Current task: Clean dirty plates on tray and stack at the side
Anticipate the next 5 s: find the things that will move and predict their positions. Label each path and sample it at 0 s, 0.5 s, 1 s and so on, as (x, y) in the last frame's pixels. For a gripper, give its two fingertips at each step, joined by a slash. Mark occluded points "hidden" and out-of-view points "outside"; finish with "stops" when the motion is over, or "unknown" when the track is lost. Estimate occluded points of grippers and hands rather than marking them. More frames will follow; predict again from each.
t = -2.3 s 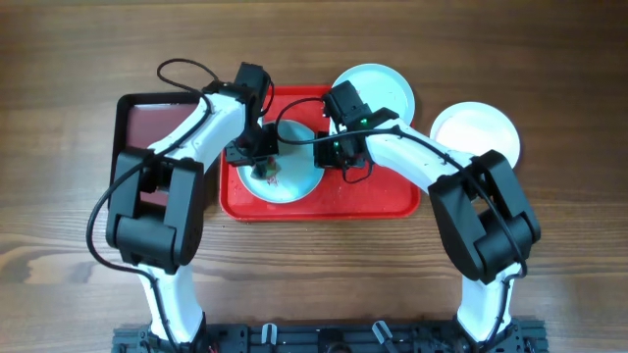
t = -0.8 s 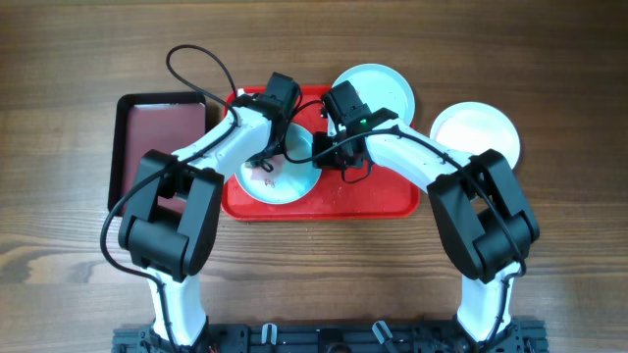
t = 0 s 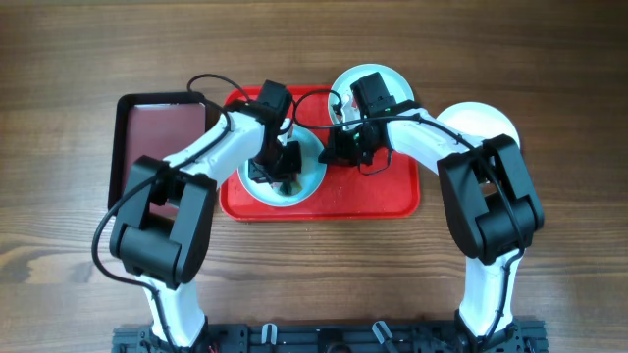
light blue plate: (283, 164) (276, 157) (278, 154) (275, 156) (274, 157) (273, 161) (272, 164) (273, 162) (273, 161) (272, 166) (273, 174)
green and yellow sponge: (286, 184) (267, 160) (283, 155) (270, 152) (266, 148) (262, 156) (261, 163) (276, 160) (273, 156) (258, 163) (265, 186)
robot's left gripper: (288, 179)/(288, 179) (237, 166)/(237, 166) (285, 149)/(285, 149) (277, 141)/(277, 141) (265, 143)/(265, 143) (289, 147)/(289, 147) (258, 158)/(258, 158) (268, 150)/(268, 150) (291, 153)/(292, 153) (242, 163)/(242, 163) (267, 188)/(267, 188)

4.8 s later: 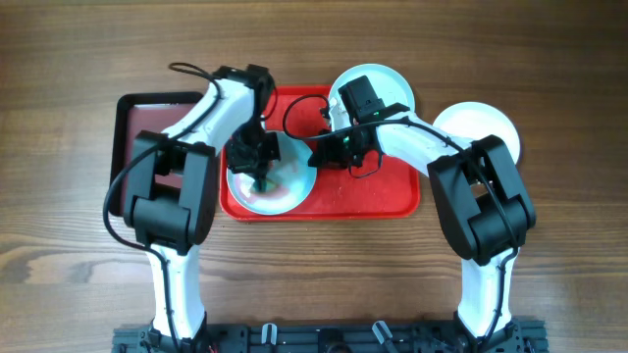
light blue plate: (272, 173) (275, 172) (278, 161) (272, 163) (273, 162) (275, 160) (274, 157) (271, 155) (280, 154) (298, 143) (304, 125)
green and yellow sponge: (261, 180) (277, 188) (296, 171) (261, 154) (266, 154) (270, 154) (264, 146) (231, 130) (204, 122) (208, 124) (214, 126)
robot's left gripper: (261, 179)/(261, 179) (283, 184)/(283, 184) (306, 156)/(306, 156) (241, 169)/(241, 169) (276, 196)/(276, 196) (311, 170)/(311, 170) (247, 148)/(247, 148) (219, 105)/(219, 105) (195, 114)/(195, 114) (200, 115)/(200, 115) (207, 118)/(207, 117)
robot's right gripper: (310, 163)/(311, 163) (314, 158)/(314, 158) (319, 151)/(319, 152) (310, 158)/(310, 158) (312, 157)/(313, 157) (315, 154)/(316, 154) (312, 155)/(313, 155) (315, 156)/(315, 156) (307, 158)/(307, 158) (347, 131)/(347, 131) (341, 116)/(342, 116)

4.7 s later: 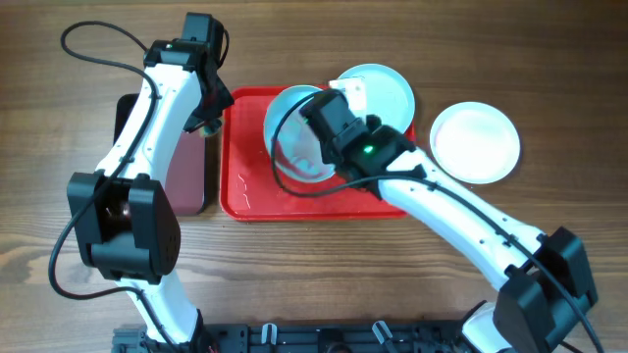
light blue plate: (300, 133) (307, 120) (313, 119) (318, 119) (341, 116) (391, 109) (439, 110) (476, 136) (475, 141) stops
light green plate: (372, 105) (372, 105) (372, 105) (372, 105) (372, 105) (372, 105) (372, 105) (372, 105) (372, 105) (372, 105) (350, 124)
robot's right gripper: (349, 126)/(349, 126) (345, 105)/(345, 105) (350, 87)/(350, 87) (352, 87)/(352, 87) (339, 106)/(340, 106) (348, 129)/(348, 129) (501, 111)/(501, 111) (509, 149)/(525, 160) (424, 107)/(450, 118) (395, 131)/(403, 137) (387, 140)/(387, 141)

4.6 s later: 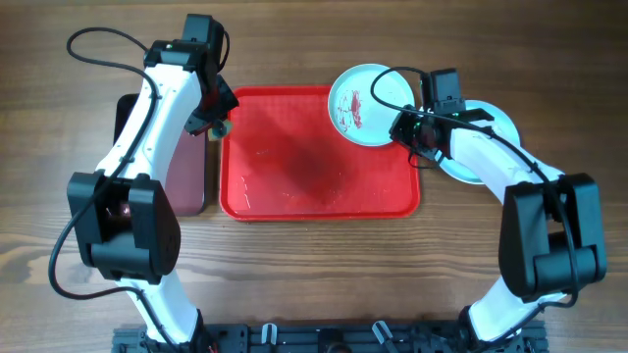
light green plate: (372, 105) (344, 129) (316, 152) (304, 162) (300, 165) (296, 158) (291, 142) (290, 143) (289, 150) (295, 146) (301, 143)
green and yellow sponge: (219, 128) (219, 128) (219, 128) (219, 129) (219, 129) (219, 129) (220, 129) (223, 129) (232, 130) (254, 140) (277, 149)
robot's left gripper: (212, 121)/(212, 120) (212, 121)/(212, 120) (212, 121)/(212, 120) (212, 122)/(212, 121) (212, 122)/(212, 121) (212, 121)/(212, 121) (212, 121)/(212, 121) (216, 121)/(216, 121) (228, 123)/(228, 123) (273, 133)/(273, 133) (277, 151)/(278, 151)
robot's right gripper: (393, 131)/(402, 137) (381, 145)/(381, 145) (331, 121)/(350, 123) (321, 128)/(339, 122) (319, 130)/(338, 125) (326, 141)/(326, 141) (330, 147)/(335, 149) (326, 149)/(331, 149) (333, 150)/(333, 151) (346, 146)/(347, 146) (346, 146)/(347, 146)

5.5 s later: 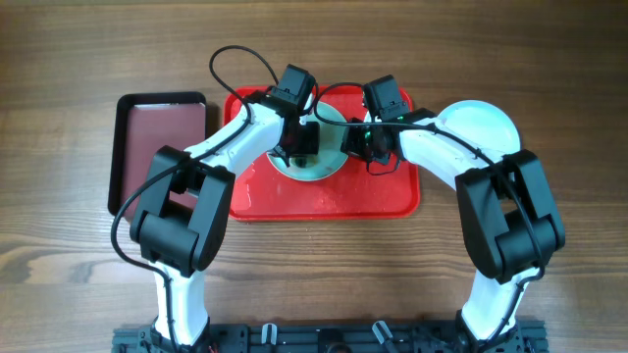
light green plate: (306, 139) (304, 136) (299, 150) (292, 151) (289, 154) (286, 163) (287, 149) (289, 136) (293, 132) (285, 146) (274, 162)
green and yellow sponge: (300, 158) (290, 135) (274, 157) (309, 171) (290, 167) (286, 196) (274, 171) (263, 145) (278, 131) (273, 145) (258, 166)
robot's left gripper: (306, 150)/(306, 150) (279, 127)/(279, 127) (271, 153)/(271, 153) (313, 165)/(313, 165) (258, 145)/(258, 145) (290, 193)/(290, 193) (259, 178)/(259, 178) (250, 141)/(250, 141) (286, 121)/(287, 121) (265, 140)/(265, 140) (250, 169)/(250, 169)
robot's right gripper: (346, 148)/(346, 148) (341, 150)/(342, 150) (339, 149)/(339, 149) (331, 152)/(331, 153) (323, 157)/(324, 157) (324, 157)/(325, 158) (321, 159)/(322, 159) (322, 159)/(322, 159) (326, 162)/(326, 162) (318, 168)/(318, 168) (316, 170)/(317, 170)

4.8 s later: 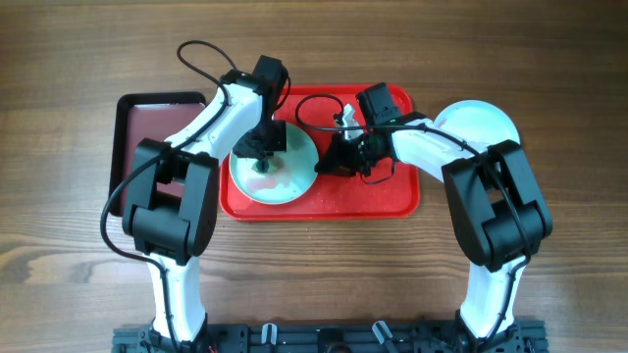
light green plate: (274, 163) (273, 162) (271, 158) (263, 155) (261, 152) (269, 151) (277, 150) (285, 147) (291, 143) (295, 140) (295, 138)
green and yellow sponge: (262, 163) (252, 172) (244, 173) (246, 157) (264, 143) (266, 149) (267, 155) (280, 159) (299, 162) (316, 152) (322, 126)
red tray: (320, 153) (320, 153) (320, 153) (314, 153) (306, 152) stops
robot's left gripper: (265, 157)/(265, 157) (234, 170)/(234, 170) (246, 176)/(246, 176) (226, 159)/(226, 159) (234, 151)/(235, 151) (249, 150)/(249, 150) (257, 150)/(257, 150) (281, 149)/(281, 149) (302, 170)/(302, 170) (321, 151)/(321, 151) (315, 123)/(315, 123)
robot's right gripper: (317, 170)/(317, 170) (313, 159)/(314, 159) (315, 153)/(315, 153) (311, 155)/(311, 155) (316, 149)/(319, 150) (303, 144)/(315, 146) (314, 147)/(315, 148) (332, 146)/(332, 146) stops

